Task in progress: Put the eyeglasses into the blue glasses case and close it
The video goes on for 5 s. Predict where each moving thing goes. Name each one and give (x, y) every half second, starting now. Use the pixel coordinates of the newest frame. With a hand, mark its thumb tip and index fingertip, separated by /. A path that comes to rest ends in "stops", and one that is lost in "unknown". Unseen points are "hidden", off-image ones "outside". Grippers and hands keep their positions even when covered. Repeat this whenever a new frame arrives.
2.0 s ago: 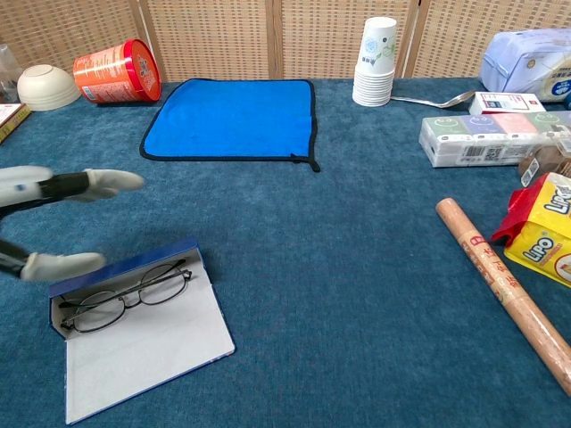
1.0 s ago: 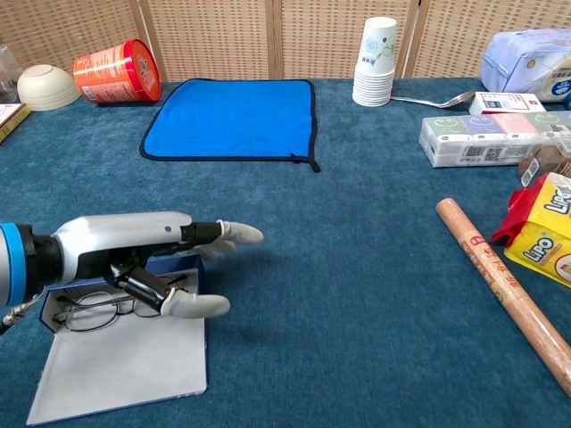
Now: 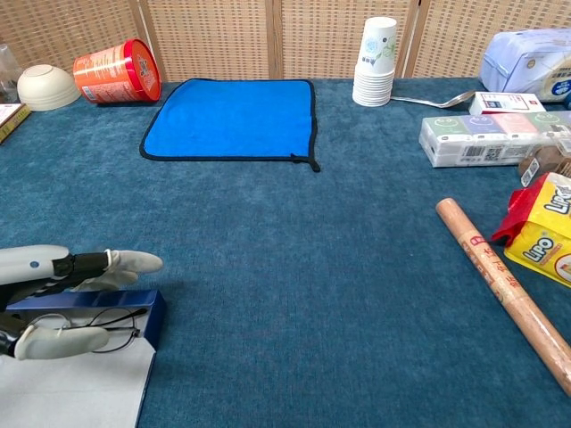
blue glasses case: (68, 373) (56, 391) (45, 403) (42, 406) (42, 406) (42, 406) (42, 406) (42, 406) (42, 406) (42, 406) (51, 393)
black-framed eyeglasses: (79, 330) (66, 352) (51, 366) (45, 369) (45, 369) (45, 369) (45, 369) (45, 369) (45, 369) (45, 369) (55, 361)
five-fingered robot hand: (108, 336)/(161, 264) (89, 369)/(155, 284) (64, 378)/(136, 288) (21, 332)/(81, 247) outside outside outside outside outside outside outside

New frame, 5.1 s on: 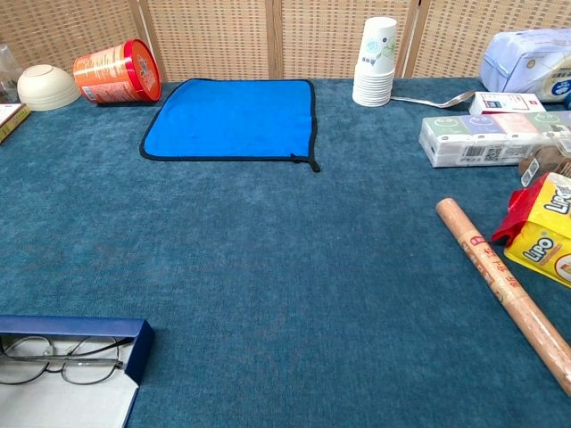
blue glasses case: (54, 390) (69, 367) (79, 347) (83, 345) (84, 345) (82, 344) (78, 344) (75, 342) (58, 330) (48, 313) (43, 304)
black-framed eyeglasses: (57, 359) (74, 343) (81, 337) (84, 335) (86, 334) (84, 334) (80, 333) (78, 332) (62, 327) (54, 311) (46, 305)
five-fingered robot hand: outside (0, 426)/(14, 289) (2, 410)/(38, 265) (13, 397)/(47, 251) (20, 398)/(54, 250) (18, 394)/(56, 260) (14, 384)/(54, 263) (11, 375)/(48, 258) (0, 351)/(15, 235) (0, 308)/(0, 198) (0, 285)/(3, 196)

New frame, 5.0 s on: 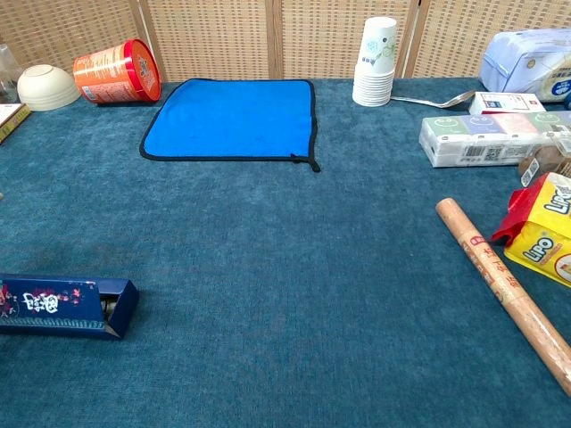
blue glasses case: (43, 304) (43, 302) (43, 300) (46, 298) (46, 298) (46, 298) (50, 295) (58, 285) (77, 233) (126, 199) (157, 210)
five-fingered robot hand: (0, 285)/(3, 196) (14, 241)/(5, 194) (2, 266)/(19, 200) (10, 259)/(34, 177) (0, 263)/(4, 161) (0, 317)/(18, 232) (18, 316)/(54, 245) (36, 303)/(64, 251) (65, 246)/(77, 207) (119, 209)/(126, 174) (137, 216)/(158, 157)

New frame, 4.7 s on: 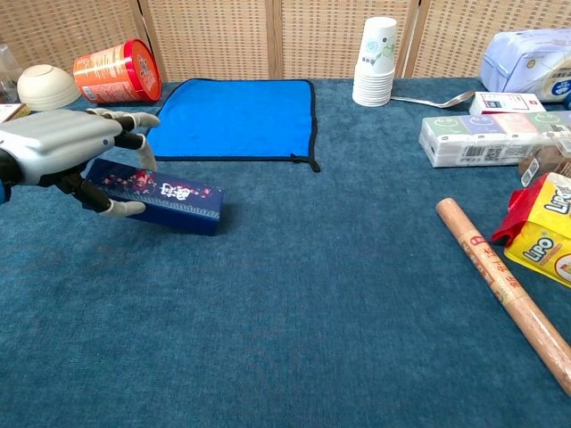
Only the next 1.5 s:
blue glasses case: (153, 197) (160, 219) stops
five-fingered robot hand: (145, 207)/(151, 172) (131, 223)/(162, 147) (27, 192)/(45, 100) outside

